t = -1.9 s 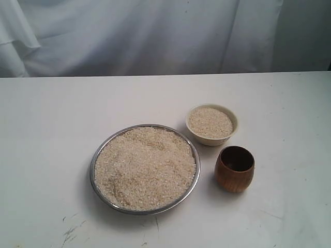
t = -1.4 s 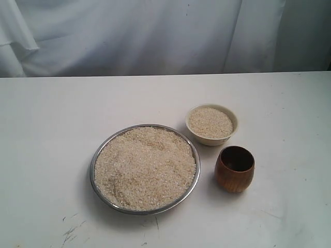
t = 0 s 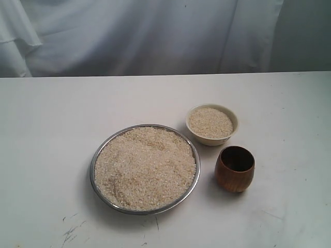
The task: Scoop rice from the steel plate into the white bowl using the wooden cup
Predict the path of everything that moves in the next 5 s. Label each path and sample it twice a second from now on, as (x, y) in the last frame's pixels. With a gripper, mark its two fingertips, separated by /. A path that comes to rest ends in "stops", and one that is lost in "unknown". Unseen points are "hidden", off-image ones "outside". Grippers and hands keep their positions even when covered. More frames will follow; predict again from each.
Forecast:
robot's right gripper: outside (317, 93)/(317, 93) (289, 150)/(289, 150) (283, 158)/(283, 158) (276, 169)/(276, 169) (275, 173)/(275, 173) (255, 181)/(279, 168) (249, 170)/(279, 152) (237, 154)/(262, 132) (219, 153)/(243, 131) (226, 165)/(250, 140)

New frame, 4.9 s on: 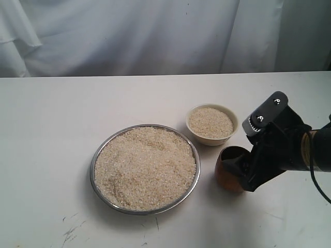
wooden cup: (234, 169) (233, 161) (232, 153) (217, 116) (186, 127) (155, 139) (145, 144) (150, 145) (151, 132) (151, 117) (155, 113)
robot's right gripper: (226, 165)/(249, 139) (225, 176)/(247, 153) (220, 173)/(242, 153) (200, 126)/(223, 103) (131, 119)/(155, 96) (127, 152)/(149, 129) (135, 156)/(157, 134) (137, 158)/(158, 135) (140, 138)/(159, 110) (137, 125)/(164, 106) (144, 122)/(160, 89)

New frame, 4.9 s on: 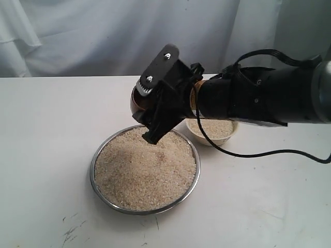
wooden cup: (151, 104) (158, 132) (153, 136) (163, 140) (161, 149) (159, 150) (152, 148) (151, 147) (162, 147) (160, 147) (157, 147)
robot's right gripper: (138, 116)/(159, 87) (154, 148)/(157, 111) (153, 161)/(152, 125) (168, 155)/(161, 121) (162, 169)/(155, 135) (156, 170)/(152, 136) (147, 164)/(148, 129) (143, 162)/(146, 127) (140, 162)/(147, 124) (169, 104)/(173, 91) (192, 131)/(192, 130)

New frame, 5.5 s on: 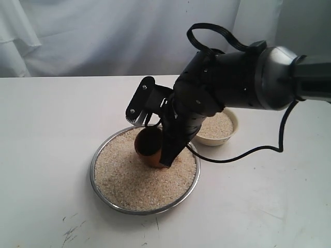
wooden cup: (154, 147) (146, 149) (141, 151) (135, 150) stops
robot's right gripper: (174, 134)/(174, 134) (157, 132)/(157, 132) (146, 137)/(146, 137) (144, 149)/(144, 149) (159, 138)/(160, 136) (160, 151)/(168, 120) (151, 141)/(159, 114) (141, 153)/(145, 120) (134, 156)/(137, 124) (134, 163)/(137, 133) (135, 164)/(138, 133)

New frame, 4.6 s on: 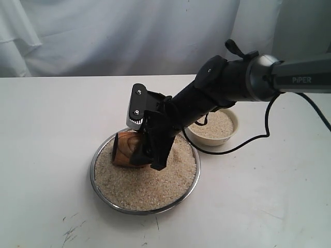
wooden cup: (133, 149) (133, 149) (132, 148) (133, 147) (133, 147) (133, 142) (153, 134) (174, 143) (186, 155) (190, 166) (185, 169)
robot's right gripper: (134, 163)/(137, 133) (134, 163)/(136, 132) (132, 162)/(137, 131) (133, 164)/(139, 133) (133, 164)/(139, 134) (135, 164)/(140, 133) (154, 151)/(156, 117) (176, 156)/(171, 120) (188, 176)/(179, 137) (195, 185)/(188, 145) (195, 191)/(187, 153)

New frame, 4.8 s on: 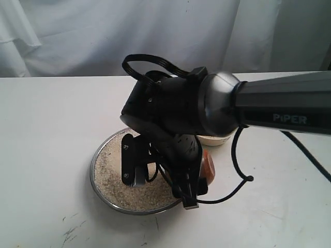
wooden cup: (191, 168) (177, 170) (164, 172) (154, 172) (144, 168) (140, 156) (136, 143) (147, 130) (168, 118) (204, 99) (241, 80)
robot's right gripper: (196, 191)/(189, 151) (181, 193)/(173, 154) (166, 193)/(159, 155) (158, 193)/(153, 155) (144, 190)/(145, 152) (143, 174)/(155, 140) (129, 159)/(147, 129) (133, 152)/(158, 127) (159, 131)/(187, 106) (217, 112)/(242, 84) (244, 97)/(266, 65)

